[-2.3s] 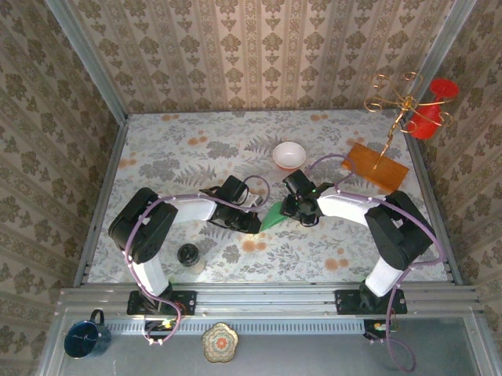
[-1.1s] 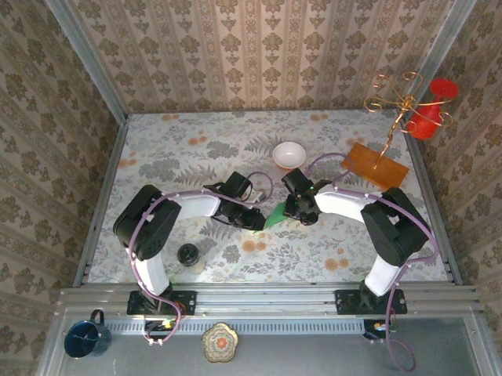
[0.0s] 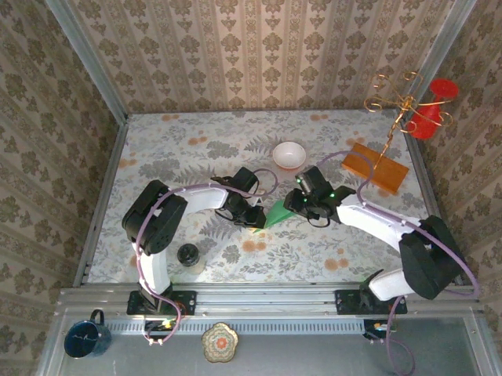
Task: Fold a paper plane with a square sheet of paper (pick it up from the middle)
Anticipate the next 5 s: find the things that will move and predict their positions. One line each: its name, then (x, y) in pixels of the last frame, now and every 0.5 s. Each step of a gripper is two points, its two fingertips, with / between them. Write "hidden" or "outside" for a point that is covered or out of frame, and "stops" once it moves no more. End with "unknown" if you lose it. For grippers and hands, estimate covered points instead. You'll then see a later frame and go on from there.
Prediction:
robot's left gripper: (260, 227)/(263, 228) (260, 227)/(263, 228) (260, 228)/(263, 228) (260, 228)/(263, 228) (251, 220)/(258, 220) (270, 218)/(272, 218) (273, 220)/(274, 220) (269, 223)/(269, 223) (257, 234)/(258, 234) (250, 227)/(251, 227) (261, 224)/(262, 224)
robot's right gripper: (289, 203)/(298, 206) (273, 206)/(277, 208) (277, 209)/(281, 211) (280, 212)/(284, 214) (281, 212)/(285, 214) (282, 211)/(285, 213) (282, 212)/(285, 213) (281, 212)/(284, 212) (281, 212)/(284, 212) (279, 212)/(282, 213) (274, 216)/(276, 217)

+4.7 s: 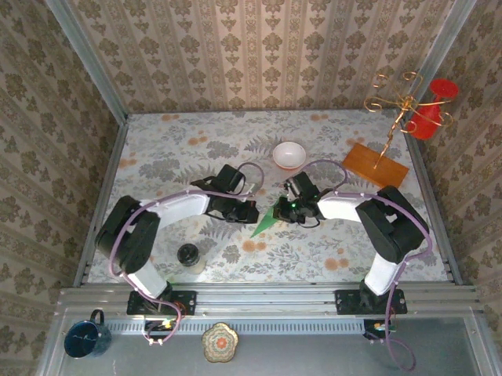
robot's right gripper: (275, 215)/(277, 215) (273, 217)/(275, 217) (273, 217)/(275, 217) (273, 208)/(275, 209) (284, 206)/(286, 206) (285, 207)/(287, 207) (285, 207)/(287, 207) (274, 214)/(276, 214) (272, 216)/(273, 216) (272, 215)/(274, 215) (290, 203)/(291, 203)

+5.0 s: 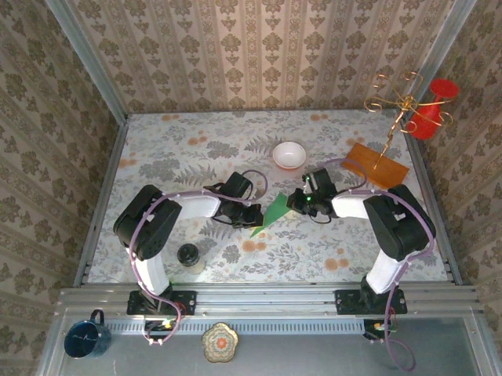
robot's left gripper: (261, 225)/(261, 225) (262, 225)/(262, 225) (261, 226)/(262, 226) (261, 226)/(262, 226) (260, 227)/(261, 227) (238, 196)/(250, 193) (204, 210)/(224, 204) stops
robot's right gripper: (290, 203)/(291, 203) (311, 192)/(312, 193) (274, 216)/(275, 217) (279, 209)/(280, 209) (301, 195)/(302, 195) (304, 187)/(314, 191) (269, 205)/(286, 209) (268, 207)/(284, 209) (266, 206)/(283, 209) (267, 207)/(283, 209) (275, 208)/(284, 209)

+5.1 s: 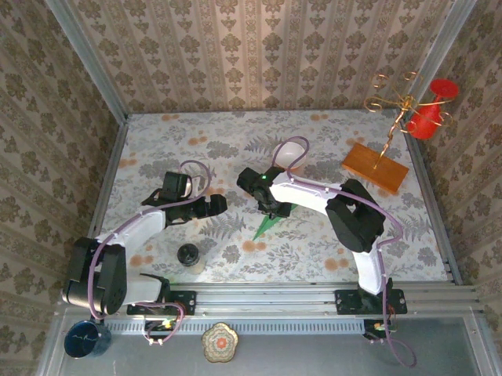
green paper plane: (275, 214) (276, 215) (275, 209) (243, 208) (247, 210) (251, 211) (249, 203) stops
robot's left gripper: (204, 210)/(225, 205) (203, 211)/(225, 206) (199, 209)/(219, 200) (205, 204)/(220, 194) (232, 219)/(243, 214) (239, 213)/(242, 211) (229, 199)/(230, 199) (231, 200)/(231, 199) (230, 203)/(231, 203) (229, 204)/(232, 202) (235, 208)/(242, 205)
robot's right gripper: (276, 208)/(284, 209) (283, 208)/(284, 209) (278, 198)/(279, 198) (254, 200)/(254, 200) (261, 206)/(261, 206) (261, 205)/(261, 205) (268, 199)/(268, 199) (265, 201)/(270, 204) (260, 198)/(266, 201) (260, 202)/(262, 203) (260, 202)/(261, 202)

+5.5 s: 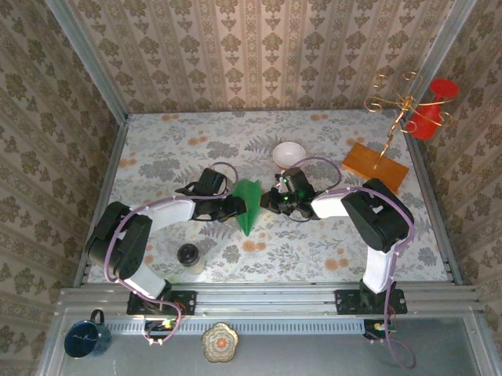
green paper plane: (246, 204) (248, 204) (248, 204) (249, 202) (244, 182) (239, 164) (237, 163) stops
robot's left gripper: (237, 214)/(245, 210) (243, 216)/(253, 213) (244, 216)/(252, 214) (247, 214)/(249, 214) (241, 190)/(242, 190) (236, 170)/(237, 171) (231, 172)/(236, 173) (230, 173)/(237, 173) (229, 172)/(238, 172) (215, 150)/(230, 149) (140, 181)/(169, 171)
robot's right gripper: (260, 202)/(261, 203) (259, 201)/(260, 201) (259, 200)/(260, 201) (257, 199)/(262, 201) (287, 189)/(300, 194) (301, 192)/(315, 198) (305, 190)/(319, 197) (305, 191)/(320, 197) (305, 191)/(320, 197) (314, 183)/(332, 189) (345, 170)/(376, 179)

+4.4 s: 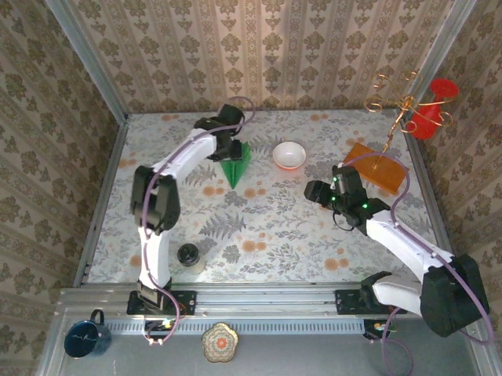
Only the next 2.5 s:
robot's left gripper: (224, 157)/(236, 157) (151, 172)/(181, 163) (125, 201)/(152, 189) (141, 186)/(168, 181) (150, 181)/(177, 180) (151, 180)/(178, 179)
robot's right gripper: (311, 187)/(327, 194) (336, 171)/(366, 179) (356, 186)/(386, 194) (351, 175)/(380, 180) (339, 175)/(367, 176) (338, 172)/(366, 174)

